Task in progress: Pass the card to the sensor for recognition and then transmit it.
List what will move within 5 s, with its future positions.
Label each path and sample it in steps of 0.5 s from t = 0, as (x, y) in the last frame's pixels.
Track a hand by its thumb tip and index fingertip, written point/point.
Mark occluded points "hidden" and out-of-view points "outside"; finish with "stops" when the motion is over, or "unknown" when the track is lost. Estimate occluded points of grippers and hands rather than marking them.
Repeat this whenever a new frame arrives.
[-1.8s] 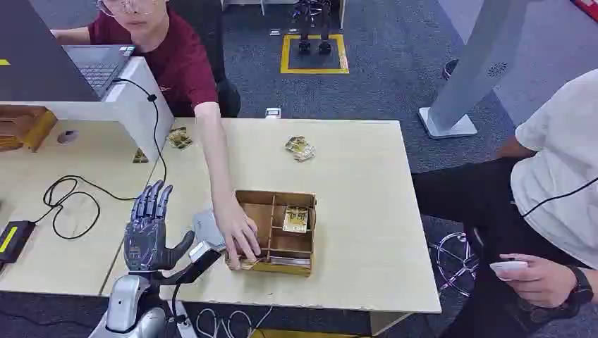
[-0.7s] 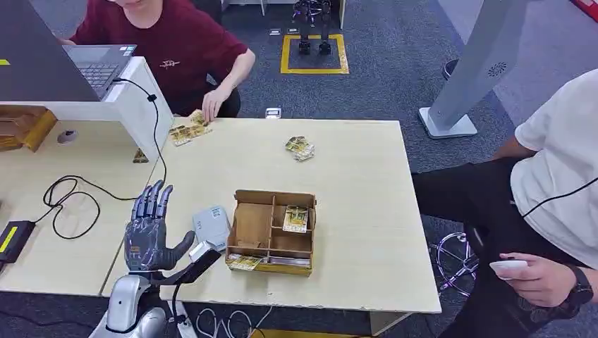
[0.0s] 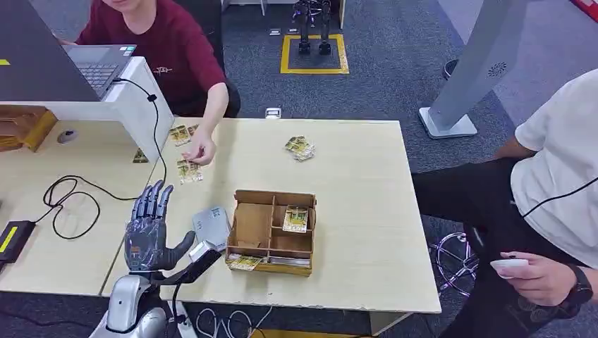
yellow printed card: (190, 170) (185, 209) (184, 221) (182, 218) (180, 217) (187, 216) (201, 214) (214, 212) (210, 218) (206, 224) (204, 224)
yellow printed card: (179, 135) (179, 135) (179, 135) (179, 135) (179, 135) (177, 140) (175, 147) (173, 155) stops
yellow printed card: (200, 128) (200, 128) (200, 128) (200, 128) (196, 129) (189, 133) (181, 137) (174, 142) stops
five-fingered robot hand: (192, 233)/(171, 187) (191, 235)/(170, 186) (189, 234)/(174, 190) (184, 224)/(178, 203) (182, 219)/(181, 211) (188, 219)/(186, 210) (197, 217)/(195, 208) (206, 216)/(204, 205) (203, 221)/(199, 210) (199, 226)/(195, 214) (197, 226)/(192, 214)
left hand of person in maroon shirt: (187, 156)/(189, 161) (192, 194)/(195, 196) (195, 208)/(199, 208) (194, 207)/(201, 213) (186, 155)/(191, 170) (177, 125)/(182, 141) (172, 131)/(177, 142) (167, 136)/(172, 143) (168, 136)/(174, 142) (169, 135)/(176, 141) (168, 133)/(171, 141)
hand of person in white shirt: (502, 254)/(498, 271) (504, 254)/(504, 271) (506, 252)/(507, 269) (509, 252)/(509, 269) (516, 248)/(505, 266) (509, 248)/(492, 267) (492, 253)/(477, 272) (475, 258)/(462, 277) (467, 270)/(458, 290) (460, 282)/(454, 302) (473, 259)/(461, 278)

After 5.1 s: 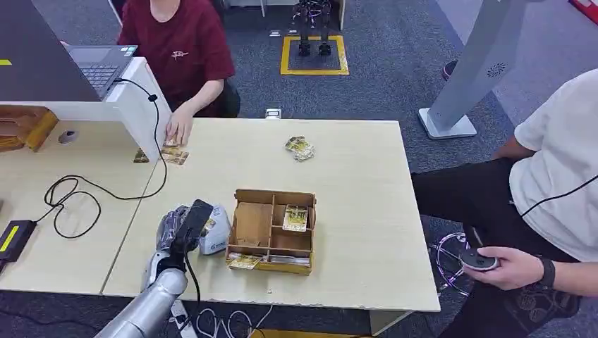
yellow printed card: (204, 224) (220, 190) (209, 130) (192, 122) (181, 122) (178, 127) (178, 132) (178, 138) (176, 139) stops
five-fingered robot hand: (196, 226)/(192, 214) (210, 193)/(206, 183) (198, 130)/(192, 119) (185, 126)/(177, 113) (179, 126)/(169, 113) (189, 156)/(179, 132) (207, 202)/(198, 161) (226, 248)/(217, 190) (224, 263)/(221, 211) (222, 278)/(225, 232) (227, 288)/(235, 245)
left hand of person in maroon shirt: (168, 132)/(169, 141) (176, 132)/(179, 148) (185, 119)/(185, 135) (193, 115)/(197, 125) (193, 116)/(197, 124) (188, 120)/(190, 128) (182, 123)/(183, 131) (176, 127)/(177, 134) (175, 127)/(177, 134) (174, 126)/(178, 135) (173, 117)/(172, 126)
hand of person in white shirt: (478, 250)/(463, 269) (474, 191)/(456, 210) (446, 202)/(435, 219) (442, 214)/(434, 233) (448, 218)/(439, 238) (481, 214)/(469, 231) (527, 209)/(513, 219) (573, 204)/(558, 207) (551, 207)/(536, 211) (529, 210)/(515, 215) (514, 212)/(499, 218)

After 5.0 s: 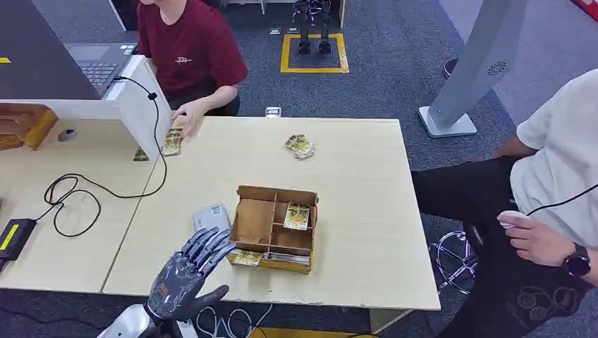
yellow printed card: (174, 135) (171, 138) (171, 139) (171, 138) (171, 138) (178, 145) (176, 148) (175, 149) (173, 151) (172, 154) hidden
yellow printed card: (248, 259) (248, 259) (248, 259) (248, 259) (248, 259) (248, 259) (248, 259) (248, 259) hidden hidden (232, 194)
yellow printed card: (173, 139) (171, 140) (171, 140) (171, 139) (171, 139) (178, 145) (176, 148) (175, 149) (173, 151) (172, 154) hidden
five-fingered robot hand: (227, 288)/(235, 245) (234, 291)/(246, 250) (236, 291)/(251, 250) (243, 283)/(256, 242) (249, 276)/(262, 235) (252, 275)/(263, 233) (257, 271)/(267, 227) (257, 266)/(264, 230) (252, 260)/(257, 249) (254, 256)/(259, 247) (243, 199)/(241, 190)
left hand of person in maroon shirt: (173, 117)/(172, 126) (170, 127)/(169, 139) (167, 138)/(164, 152) (164, 144)/(159, 157) (163, 145)/(155, 158) (172, 140)/(166, 148) (170, 145)/(167, 155) (163, 148)/(168, 160) (162, 150)/(168, 162) (161, 153)/(165, 162) (165, 153)/(164, 165)
right hand of person in maroon shirt: outside outside outside outside outside outside (77, 17)/(64, 11) (86, 43)/(67, 42) (93, 49)/(69, 49) (81, 40)/(65, 42) (79, 42)/(64, 42)
hand of person in white shirt: (514, 212)/(499, 218) (505, 213)/(489, 217) (495, 212)/(479, 216) (489, 209)/(473, 214) (485, 208)/(468, 213) (487, 209)/(471, 215) (487, 210)/(471, 216) (488, 210)/(472, 216) (488, 210)/(472, 216) (539, 176)/(522, 181) (532, 174)/(516, 178)

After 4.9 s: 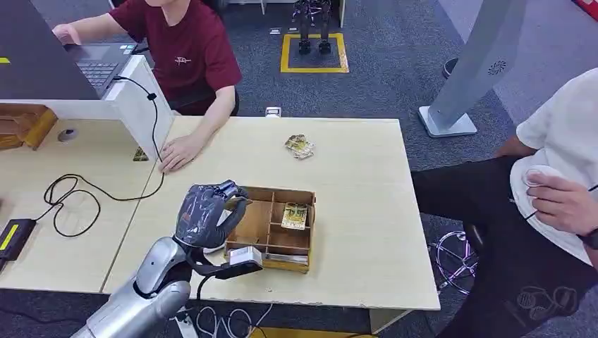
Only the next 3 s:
yellow printed card: (234, 195) (226, 189) (217, 136) (214, 135) (212, 135) (178, 148) (177, 148)
five-fingered robot hand: (245, 201)/(243, 191) (236, 191)/(235, 183) (225, 140)/(224, 130) (221, 140)/(220, 129) (219, 141)/(220, 127) (172, 150)/(152, 95) (87, 190)/(42, 144)
left hand of person in maroon shirt: (161, 155)/(160, 168) (182, 143)/(179, 151) (211, 124)/(215, 134) (213, 127)/(217, 137) (216, 132)/(220, 140) (189, 138)/(187, 145) (181, 141)/(174, 149)
hand of person in white shirt: (544, 174)/(528, 176) (487, 176)/(468, 183) (471, 182)/(452, 190) (479, 207)/(461, 219) (482, 246)/(477, 266) outside outside

